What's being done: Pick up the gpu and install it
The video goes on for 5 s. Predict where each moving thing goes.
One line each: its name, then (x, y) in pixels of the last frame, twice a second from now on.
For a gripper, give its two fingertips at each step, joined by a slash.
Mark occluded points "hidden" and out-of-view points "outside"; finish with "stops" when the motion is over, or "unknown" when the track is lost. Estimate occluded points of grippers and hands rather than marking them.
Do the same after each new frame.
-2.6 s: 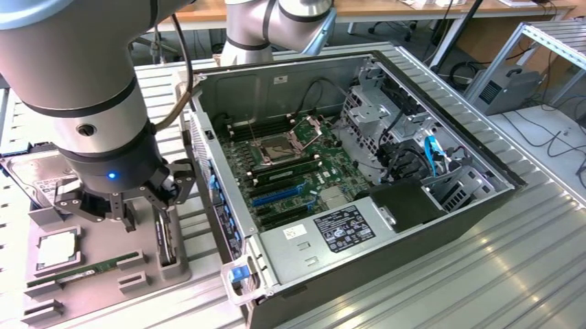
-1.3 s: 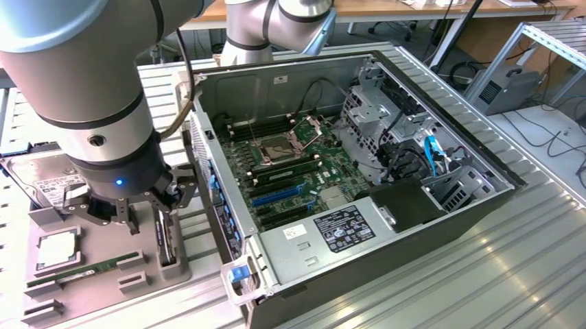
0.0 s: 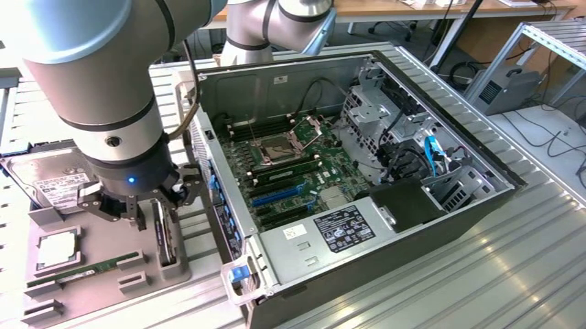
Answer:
gripper: (175, 217)/(146, 224) (174, 213)/(146, 219) (174, 209)/(146, 216) (175, 208)/(147, 214) (175, 208)/(148, 214) (175, 209)/(148, 215) (175, 209)/(148, 215) (171, 210)/(153, 214) stops

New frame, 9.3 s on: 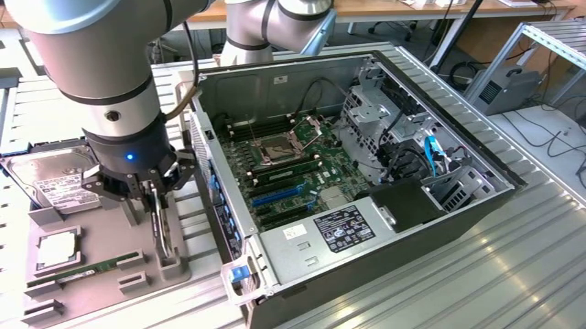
slim graphics card: (160, 223) (160, 222) (160, 220) (159, 218) (159, 217) (158, 216) (158, 215) (157, 214) stops
gripper: (165, 202)/(153, 205) (164, 201)/(152, 204) (164, 199)/(151, 202) (163, 198)/(151, 201) (163, 196)/(150, 199) (162, 194)/(149, 197) (162, 193)/(149, 196) (161, 192)/(148, 194) stops

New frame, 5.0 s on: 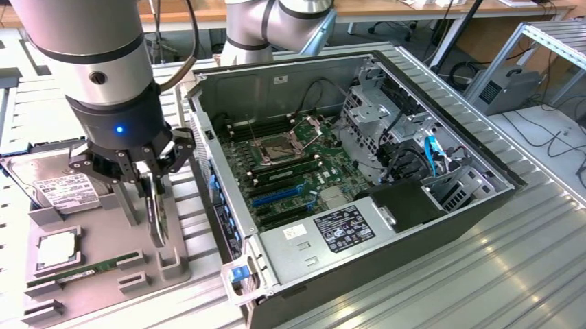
slim graphics card: (157, 210) (156, 209) (156, 209) (156, 208) (155, 207) (155, 205) (155, 204) (154, 203) (154, 201) stops
gripper: (160, 188)/(147, 191) (160, 187)/(147, 190) (159, 186)/(146, 189) (159, 185)/(146, 188) (159, 184)/(145, 187) (159, 182)/(145, 185) (158, 181)/(145, 184) (158, 179)/(144, 182) (158, 177)/(144, 180) stops

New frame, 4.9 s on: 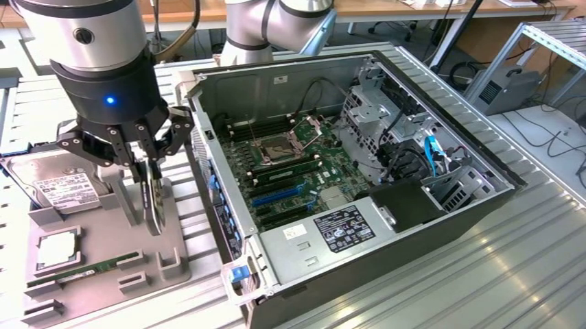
slim graphics card: (153, 197) (152, 196) (151, 194) (149, 187) (146, 177) (145, 174) (144, 171) (143, 168) stops
gripper: (156, 173)/(142, 176) (156, 172)/(142, 174) (155, 170)/(141, 173) (154, 165)/(139, 168) (150, 154)/(135, 157) (148, 146)/(132, 149) (147, 144)/(131, 147) (147, 142)/(131, 145) (146, 140)/(130, 143) stops

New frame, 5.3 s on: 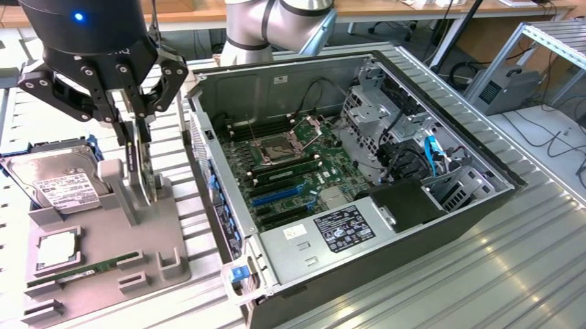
gripper: (145, 137)/(128, 139) (144, 135)/(128, 138) (144, 133)/(127, 136) (143, 132)/(126, 134) (143, 130)/(126, 133) (142, 129)/(125, 131) (142, 127)/(125, 129) (141, 125)/(124, 127) stops

